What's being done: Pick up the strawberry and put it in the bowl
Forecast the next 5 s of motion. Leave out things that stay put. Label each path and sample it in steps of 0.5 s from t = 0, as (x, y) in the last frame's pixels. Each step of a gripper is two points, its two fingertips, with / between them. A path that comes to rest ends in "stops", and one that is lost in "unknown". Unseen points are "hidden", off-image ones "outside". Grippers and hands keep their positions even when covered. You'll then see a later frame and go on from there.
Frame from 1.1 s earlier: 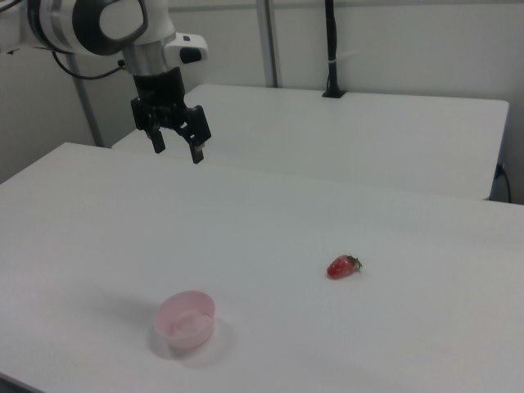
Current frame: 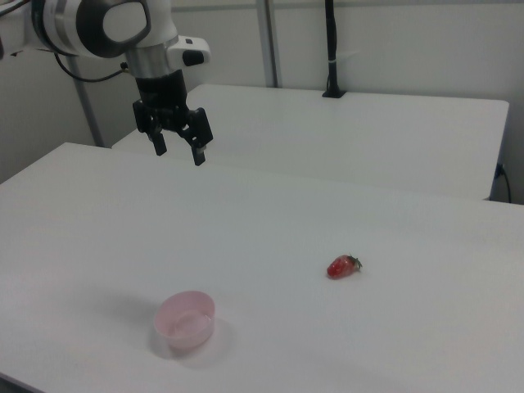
red strawberry: (344, 267) (344, 267) (344, 267) (344, 267) (344, 267) (344, 267) (344, 267) (338, 264) (311, 254) (278, 250) (217, 281)
gripper: (200, 164)/(164, 155) (200, 164)/(164, 155) (200, 164)/(165, 155) (235, 168)/(198, 159) (318, 204)/(283, 193) (343, 251)/(315, 235) (357, 274)/(333, 254) (356, 278)/(338, 263) (347, 264)/(337, 255) (285, 254)/(272, 247) (223, 292)/(207, 287)

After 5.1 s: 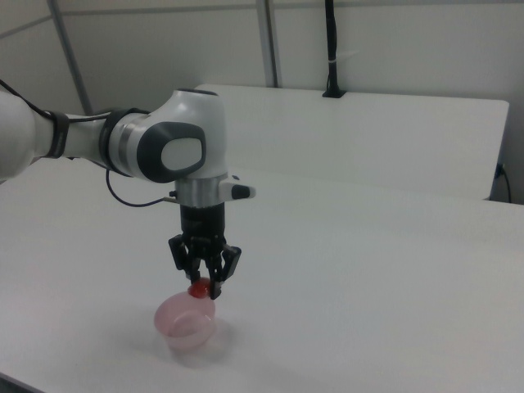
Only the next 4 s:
red strawberry: (204, 287) (199, 302) (193, 318) stops
gripper: (216, 297)/(199, 293) (191, 310)/(176, 306) (198, 314)/(164, 305) (209, 257)/(171, 248) (234, 183)/(198, 171) (249, 164)/(214, 151) (246, 163)/(212, 150) (227, 151)/(192, 141) (213, 151)/(177, 141)

